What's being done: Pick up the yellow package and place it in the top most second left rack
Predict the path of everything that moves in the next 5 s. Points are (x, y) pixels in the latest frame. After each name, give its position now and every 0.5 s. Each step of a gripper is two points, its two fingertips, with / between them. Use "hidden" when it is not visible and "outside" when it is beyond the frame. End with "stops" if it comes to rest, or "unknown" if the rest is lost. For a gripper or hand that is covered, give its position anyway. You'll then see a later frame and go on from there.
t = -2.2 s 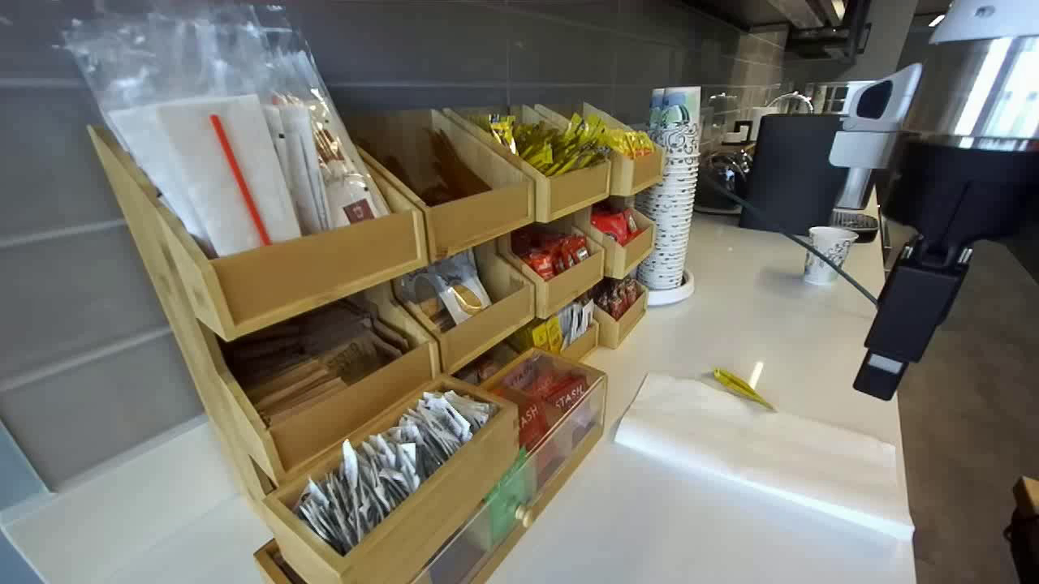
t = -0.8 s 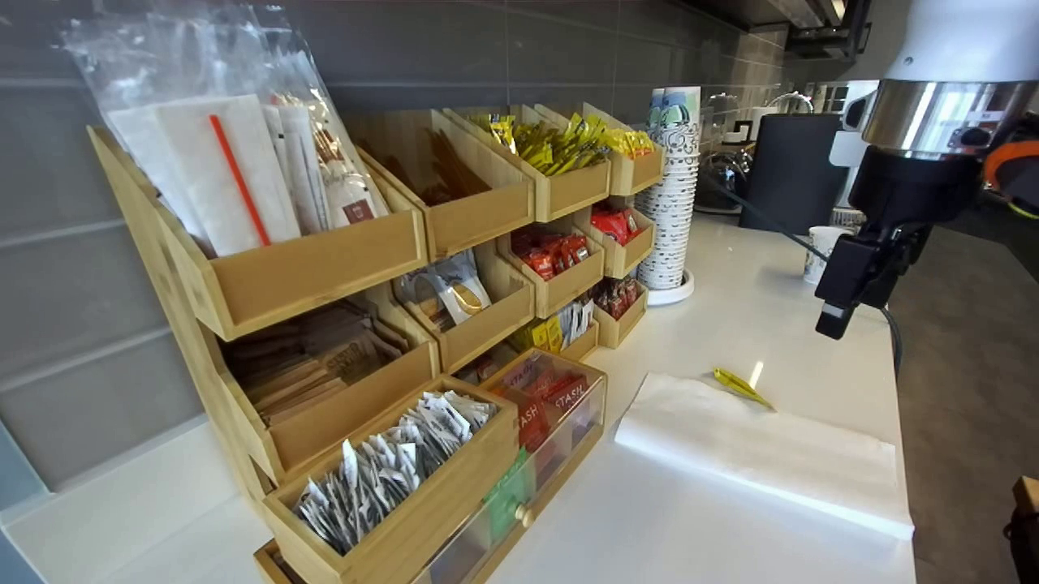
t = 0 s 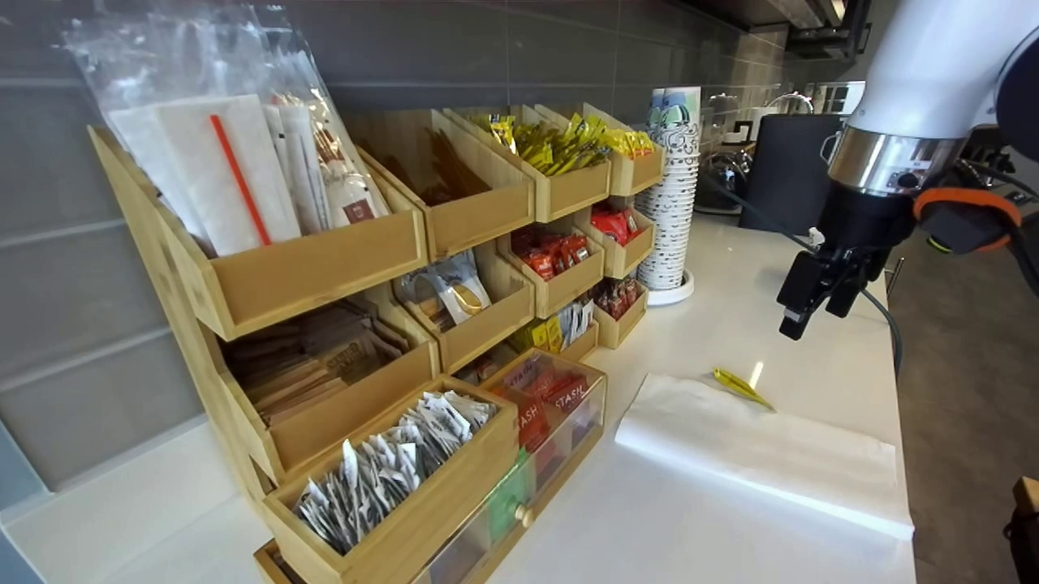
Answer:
yellow stick packet: (742, 388) (742, 388) (742, 388) (742, 388) (742, 388) (745, 387) (747, 386) (737, 345) (729, 304) (721, 267) (698, 229)
gripper: (834, 313)/(791, 334) (809, 318)/(771, 338) (780, 329)/(749, 350) (762, 348)/(736, 372) (747, 361)/(725, 384) (730, 364)/(720, 373) (726, 369)/(725, 370) (718, 338)/(717, 338) (702, 257)/(702, 257) (701, 248)/(700, 248) (679, 206)/(679, 206)

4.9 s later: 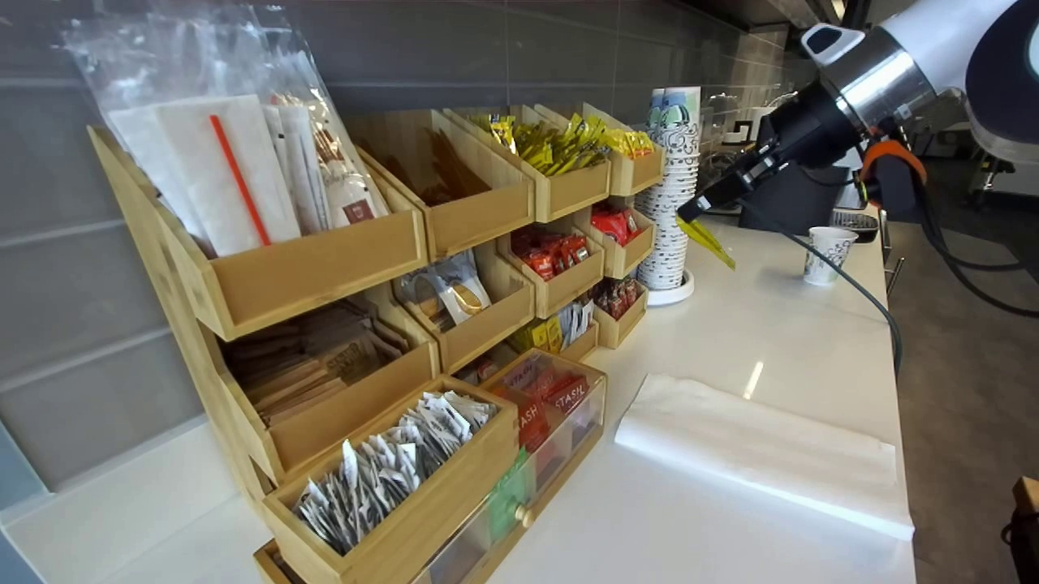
yellow stick packet: (703, 238) (666, 181) (631, 137) (614, 118) (600, 103) (585, 90) (569, 96) (558, 102) (543, 122) (524, 138) (513, 133)
gripper: (683, 216)/(683, 216) (645, 144)/(645, 144) (616, 101)/(616, 101) (610, 89)/(610, 89) (597, 53)/(596, 54) (581, 50)/(580, 50) (566, 59)/(566, 60) (555, 67)/(554, 67) (539, 88)/(539, 88) (518, 107)/(518, 108) (511, 98)/(507, 104)

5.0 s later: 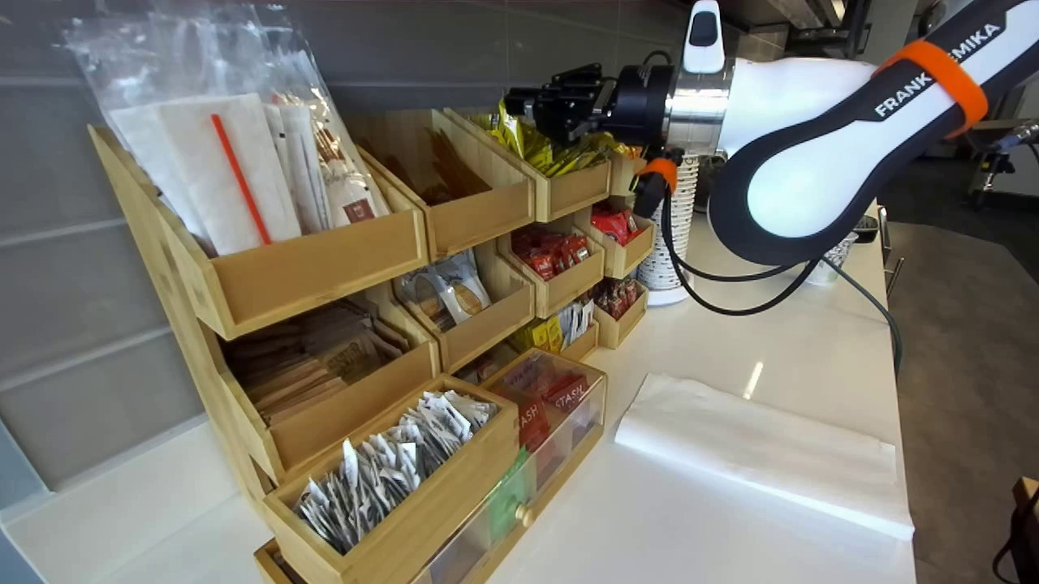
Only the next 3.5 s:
gripper: (511, 98)/(507, 104) (512, 94)/(496, 122) (525, 71)/(505, 108) (529, 81)/(514, 111) (568, 73)/(558, 97) (607, 62)/(606, 76) (655, 57)/(665, 70) (712, 31)/(733, 38)

